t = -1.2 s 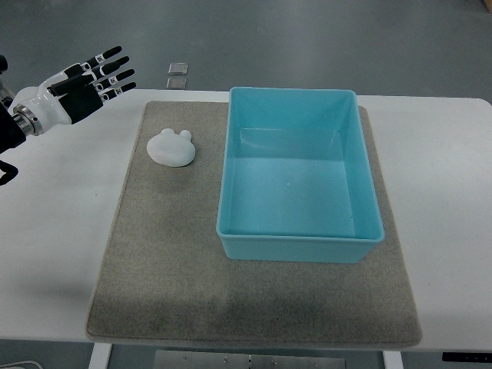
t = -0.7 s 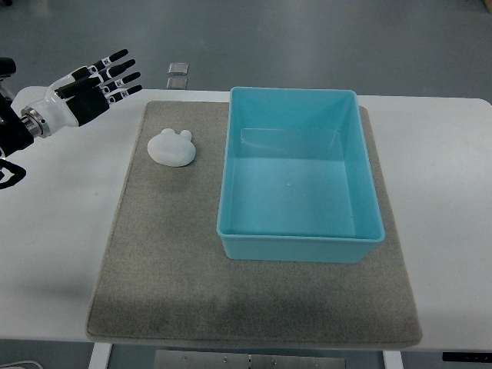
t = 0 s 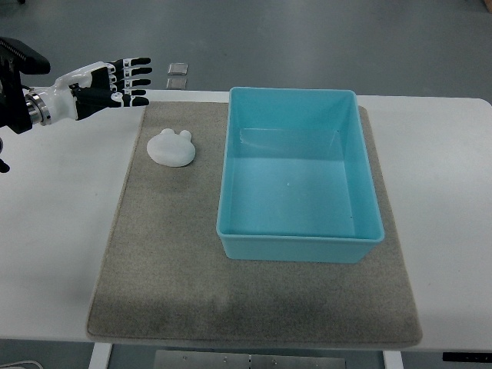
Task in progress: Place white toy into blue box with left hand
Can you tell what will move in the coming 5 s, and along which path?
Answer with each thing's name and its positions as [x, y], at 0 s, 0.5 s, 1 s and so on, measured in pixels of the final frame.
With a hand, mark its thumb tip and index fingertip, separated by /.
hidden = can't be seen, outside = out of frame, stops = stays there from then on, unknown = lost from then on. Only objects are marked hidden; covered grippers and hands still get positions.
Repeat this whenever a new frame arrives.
white bunny toy: [171, 149] [171, 149] [171, 149] [170, 149] [170, 143] [171, 127] [179, 92] [222, 73] [274, 123] [286, 151] [265, 178]
black and white robot hand: [148, 101]/[150, 60] [144, 130]/[159, 80] [158, 160]/[180, 110] [167, 170]/[191, 130] [169, 157]/[184, 127] [172, 135]/[178, 112] [181, 101]/[186, 74] [222, 85]/[232, 54] [269, 134]/[290, 97] [273, 150]/[315, 92] [258, 111]/[283, 41]

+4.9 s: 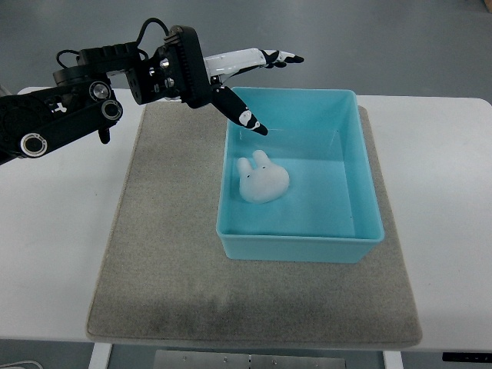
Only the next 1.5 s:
black and white robot hand: [267, 133]/[304, 59] [223, 57]/[221, 2] [171, 42]/[162, 18] [158, 63]/[151, 52]

